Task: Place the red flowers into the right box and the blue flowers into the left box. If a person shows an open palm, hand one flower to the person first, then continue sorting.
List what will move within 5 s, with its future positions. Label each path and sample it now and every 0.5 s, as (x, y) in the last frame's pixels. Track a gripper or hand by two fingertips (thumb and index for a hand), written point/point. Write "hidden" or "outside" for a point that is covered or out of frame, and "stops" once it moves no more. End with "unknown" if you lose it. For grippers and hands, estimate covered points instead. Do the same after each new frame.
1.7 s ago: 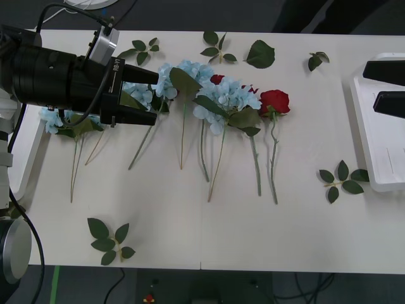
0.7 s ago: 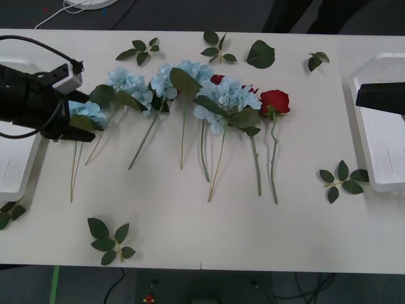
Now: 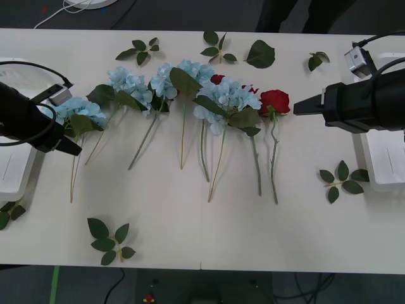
blue hydrangea: (75, 134) (75, 134) (75, 134) (75, 134) (74, 134) (74, 133) (77, 126) (78, 99) (53, 79) stops
red rose: (274, 133) (274, 133) (274, 133) (274, 133) (274, 133) (275, 133) (280, 134) (285, 128) (313, 96) (346, 47) (327, 21)
human hand: outside outside outside outside outside outside outside outside (228, 0)/(228, 54) (238, 2)/(240, 50) (260, 11)/(266, 49)
robot's left gripper: (78, 151)/(58, 137) (66, 147)/(41, 137) (79, 159)/(55, 156) (81, 169)/(56, 167) (90, 159)/(66, 159) (75, 152)/(74, 152) (80, 151)/(80, 151) (71, 115)/(70, 115) (47, 103)/(47, 103) stops
robot's right gripper: (297, 109)/(325, 120) (298, 103)/(332, 109) (276, 113)/(309, 117) (268, 118)/(300, 121) (261, 126)/(292, 127) (268, 126)/(282, 127) (276, 127)/(276, 127) (277, 124)/(277, 124) (309, 92)/(309, 92) (348, 27)/(348, 27) outside

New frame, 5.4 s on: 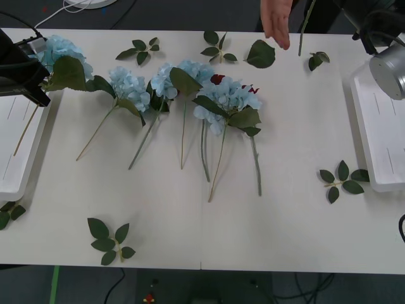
blue hydrangea: (53, 80) (53, 80) (53, 80) (53, 80) (52, 80) (52, 79) hidden hidden (1, 106) (4, 112) (6, 118)
red rose: (313, 3) (309, 2) (297, 2) (282, 3) hidden hidden hidden hidden hidden hidden hidden
human hand: (276, 18)/(285, 48) (304, 10)/(292, 33) (309, 5)/(299, 23) (292, 5)/(284, 13) outside outside outside outside outside outside outside
robot's left gripper: (46, 104)/(46, 104) (46, 104)/(46, 104) (46, 104)/(46, 104) (46, 104)/(46, 104) (46, 104)/(46, 104) (36, 91)/(36, 91) outside outside outside outside (0, 125)/outside
robot's right gripper: outside outside outside outside outside (340, 85)/(379, 79) (323, 136)/(355, 129) (295, 132)/(327, 129) (270, 128)/(302, 124) (249, 132)/(279, 129) (248, 136)/(278, 132)

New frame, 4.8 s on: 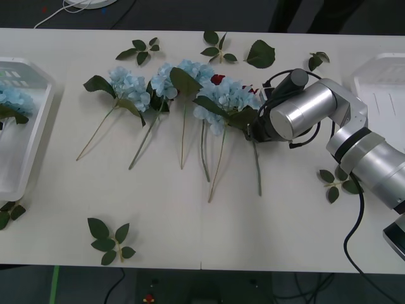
blue hydrangea: (118, 104) (118, 104) (118, 104) (118, 104) (118, 104) (118, 104) (118, 104) (119, 104) (116, 99) (58, 60) hidden
red rose with leaves: (251, 129) (255, 125) (259, 122) (259, 122) (258, 122) (258, 122) (258, 122) (258, 122) (257, 122) stops
robot's left gripper: outside outside (6, 81)/outside (67, 94)/(42, 83) (109, 121)/(86, 110) (117, 136)/(95, 124) (115, 134)/(100, 126) (108, 129)/(108, 129) (107, 123)/(107, 123) (57, 93)/(57, 93) outside
robot's right gripper: (248, 135)/(278, 131) (253, 132)/(270, 129) (261, 130)/(261, 130) (259, 120)/(260, 120) (287, 99)/(288, 99) (274, 104)/(300, 104) (270, 114)/(304, 107) (251, 130)/(281, 122) (241, 125)/(270, 119) (249, 120)/(259, 118) (253, 119)/(254, 119)

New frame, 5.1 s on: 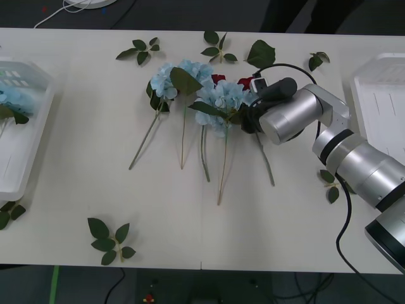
red rose with leaves: (255, 119) (279, 99) (313, 94) (311, 125) (315, 132) (315, 132) (313, 130) (306, 122) (307, 122) (307, 122) (305, 119)
blue hydrangea: (226, 125) (248, 124) (279, 121) (274, 133) (274, 133) (274, 133) (274, 133) stops
robot's left gripper: outside outside outside outside outside outside outside outside outside (24, 54)/outside (105, 71)/(68, 68)
robot's right gripper: (253, 120)/(254, 120) (276, 100)/(276, 100) (316, 90)/(317, 90) (309, 88)/(341, 90) (322, 95)/(357, 98) (314, 125)/(347, 127) (313, 136)/(345, 136) (297, 128)/(328, 129) (289, 125)/(320, 126) (297, 129)/(328, 129) (305, 126)/(312, 126)

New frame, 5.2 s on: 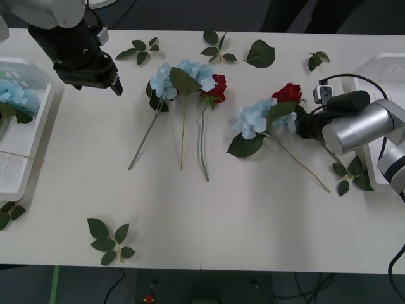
red rose with leaves: (304, 118) (312, 108) (365, 77) hidden hidden hidden (404, 104) hidden hidden hidden hidden
red rose with leaves: (159, 111) (159, 111) (159, 111) (159, 111) (156, 109) (150, 106) (129, 85) (103, 39) (170, 31) (228, 41) (249, 51)
blue hydrangea: (184, 98) (184, 98) (184, 98) (184, 98) (185, 98) (183, 100) (177, 102) (170, 103) stops
robot's left gripper: (118, 92)/(83, 88) (136, 123)/(105, 117) (154, 129)/(125, 122) (162, 134)/(134, 127) (154, 128)/(140, 124) (146, 126)/(145, 126) (133, 116)/(133, 116) (85, 53)/(84, 54) (196, 37)/(195, 37) (251, 51)/(251, 51) (253, 69)/(253, 69)
robot's right gripper: (308, 126)/(309, 126) (309, 123)/(309, 123) (378, 84)/(378, 84) outside outside outside outside (358, 112)/(398, 106) (306, 128)/(343, 129) (274, 126)/(309, 115) (305, 109)/(337, 98)

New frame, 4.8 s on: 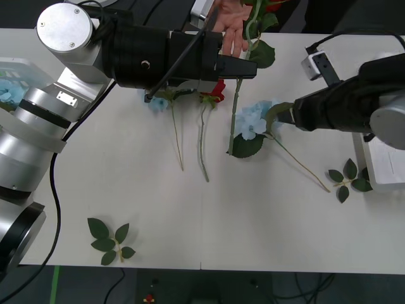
red rose with leaves: (249, 51) (248, 51) (248, 51) (248, 51) (248, 51) (247, 51) (252, 43) (259, 34) (283, 24) (333, 12) (373, 2)
human hand: (197, 19)/(210, 52) (195, 21)/(209, 54) (199, 21)/(211, 54) (215, 17)/(231, 58) (228, 21)/(233, 60) (238, 26)/(230, 60) (244, 29)/(232, 59) (249, 31)/(236, 59) (269, 33)/(254, 59) (312, 32)/(296, 60) (346, 32)/(328, 61)
robot's left gripper: (255, 69)/(255, 69) (253, 69)/(253, 69) (253, 68)/(253, 69) (253, 69)/(253, 69) (252, 69)/(252, 69) (252, 69)/(252, 69) (252, 69)/(252, 69) (259, 61)/(247, 75) stops
robot's right gripper: (281, 115)/(314, 102) (332, 114)/(359, 100) (334, 131)/(335, 118) (290, 124)/(286, 115) (220, 124)/(228, 118) (211, 121)/(214, 119) (213, 120)/(213, 120) (213, 119)/(213, 119) (254, 67)/(254, 67) (336, 15)/(336, 15) (350, 4)/(350, 3)

